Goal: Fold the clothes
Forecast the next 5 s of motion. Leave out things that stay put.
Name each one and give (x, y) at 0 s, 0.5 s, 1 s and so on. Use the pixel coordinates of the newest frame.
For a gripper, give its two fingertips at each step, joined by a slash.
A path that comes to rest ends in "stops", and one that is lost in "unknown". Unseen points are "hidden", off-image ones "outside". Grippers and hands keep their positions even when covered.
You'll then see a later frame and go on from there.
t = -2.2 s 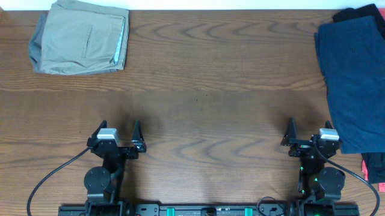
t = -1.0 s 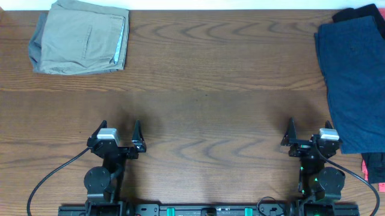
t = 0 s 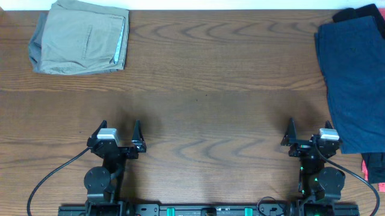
robot's right gripper: (292, 118)/(325, 121) (292, 118)/(325, 121) (292, 118)/(325, 121) (255, 138)/(266, 129) (264, 150)/(273, 124) (297, 65)/(330, 66) (312, 21)/(349, 21) (309, 45)/(338, 39) (314, 53)/(341, 48) (314, 50)/(336, 48) (324, 52)/(332, 51)

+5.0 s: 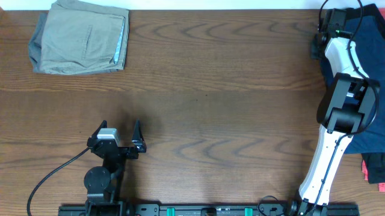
navy blue shorts: (357, 84) (361, 83) (365, 79) (319, 77) (232, 88) (220, 101) (220, 103) (220, 104) (220, 104) (223, 102) (226, 103)
robot's right gripper: (324, 52)/(332, 51) (329, 51)/(329, 51) (352, 32)/(352, 32) (290, 25)/(290, 25) (185, 61)/(185, 61) (173, 97)/(186, 89) (214, 90)/(244, 81) (271, 85)/(300, 89) (271, 94)/(286, 96) (281, 89)/(281, 90) (278, 88)/(306, 91)

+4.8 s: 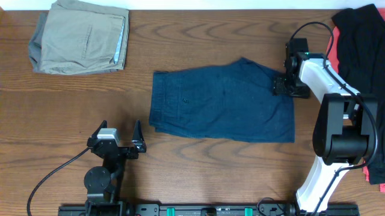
robot's left gripper: (107, 121)/(139, 122) (107, 121)/(139, 122) (107, 121)/(139, 122) (107, 121)/(139, 122) (121, 120)/(150, 125) (132, 124)/(159, 131) (116, 95)/(147, 96) (132, 98)/(157, 96) (141, 107)/(163, 105) (155, 105)/(174, 104) (167, 109)/(168, 109)
robot's right gripper: (279, 92)/(295, 94) (284, 76)/(314, 79) (311, 74)/(340, 82) (312, 74)/(340, 85) stops

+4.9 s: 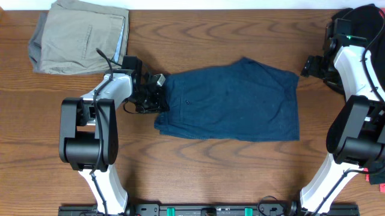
navy blue shorts: (232, 102) (201, 103) (180, 103) (189, 106) (197, 108) (205, 110) (212, 113) (216, 117) (220, 120) stops
robot's left gripper: (168, 109)/(169, 109) (138, 114)/(139, 114) (121, 95)/(122, 95) (156, 91)/(157, 91) (183, 95)/(184, 95) (169, 92)/(170, 92) (199, 94)/(200, 94) (219, 110)/(220, 110) (229, 115)/(230, 115) (230, 116)/(237, 118) (233, 123)/(238, 125)

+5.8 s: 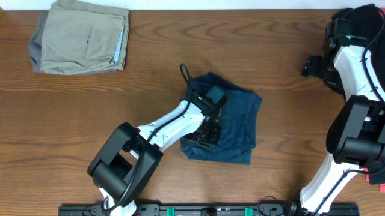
navy blue shorts: (221, 120) (219, 122) (219, 122) (219, 122) (219, 122) (219, 122) (216, 125) (212, 128) stops
robot's left gripper: (210, 145)/(210, 146) (207, 155)/(207, 155) (213, 101)/(213, 101) (198, 98)/(198, 98) (185, 96)/(185, 96) (195, 135)/(195, 135) (186, 157)/(187, 157) (199, 126)/(199, 126) (224, 110)/(224, 110) (237, 114)/(238, 114) (228, 96)/(243, 101)

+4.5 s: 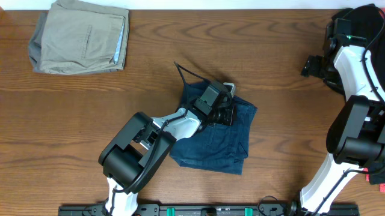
navy blue shorts: (212, 128) (212, 128) (212, 128) (212, 128) (215, 129) (209, 124) (179, 81) (144, 44) (123, 34) (121, 29) (125, 26)
robot's left gripper: (237, 114)/(238, 114) (228, 96)/(243, 101) (146, 111)/(175, 113) (155, 120)/(177, 122) (179, 127)/(195, 129) (186, 131)/(186, 131) (157, 72)/(157, 72) (120, 36)/(120, 36) (100, 22)/(101, 22) (97, 18)/(98, 18) (112, 13)/(113, 13)

